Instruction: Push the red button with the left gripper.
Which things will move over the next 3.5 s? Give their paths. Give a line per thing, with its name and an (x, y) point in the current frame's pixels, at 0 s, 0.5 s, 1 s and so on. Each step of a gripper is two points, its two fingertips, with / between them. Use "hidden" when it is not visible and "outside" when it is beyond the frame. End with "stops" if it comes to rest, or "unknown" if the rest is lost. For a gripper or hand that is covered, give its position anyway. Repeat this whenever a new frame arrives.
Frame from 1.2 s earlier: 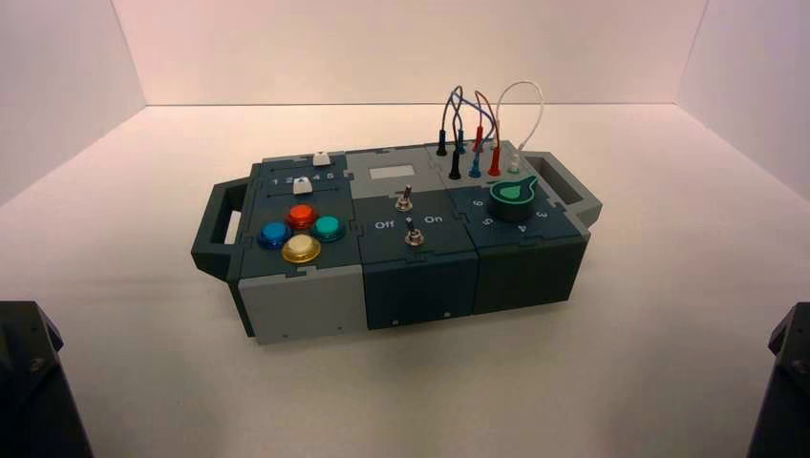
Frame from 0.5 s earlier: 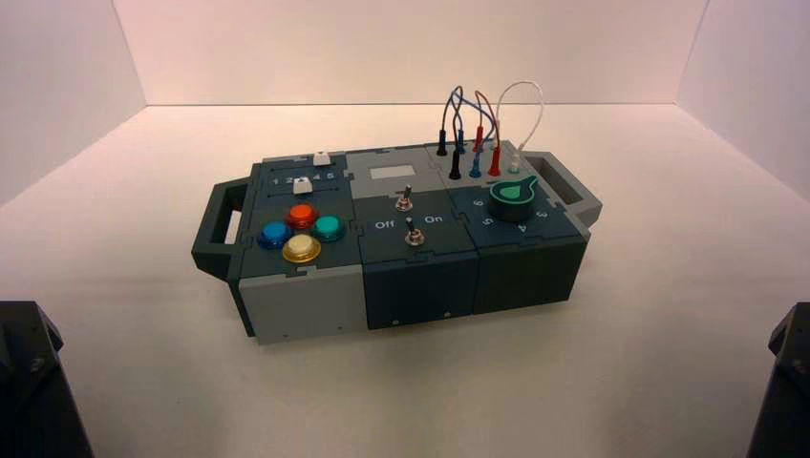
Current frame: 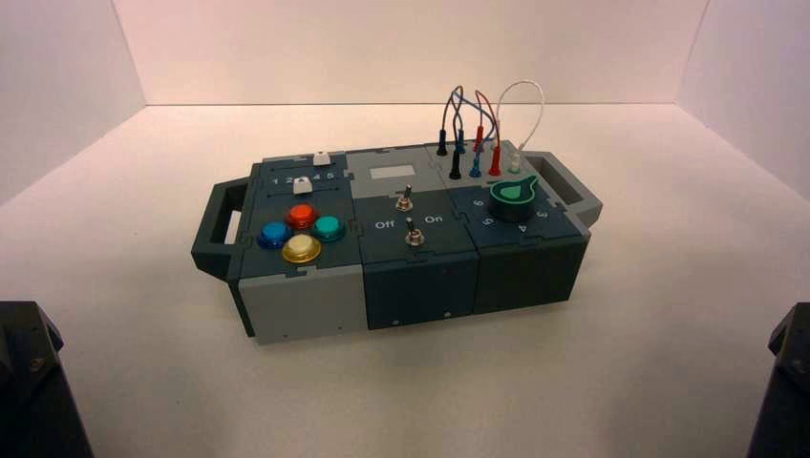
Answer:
robot's left gripper: outside outside (224, 32)/(224, 32) (288, 95)/(288, 95) (295, 155)/(295, 155) (304, 192)/(304, 192) (311, 213)/(312, 213) (310, 195)/(310, 195)
robot's right gripper: outside outside (533, 26)/(534, 26) (520, 51)/(521, 51) (517, 61)/(518, 61) (517, 62)/(518, 62) (517, 61)/(518, 61) (519, 49)/(520, 49)

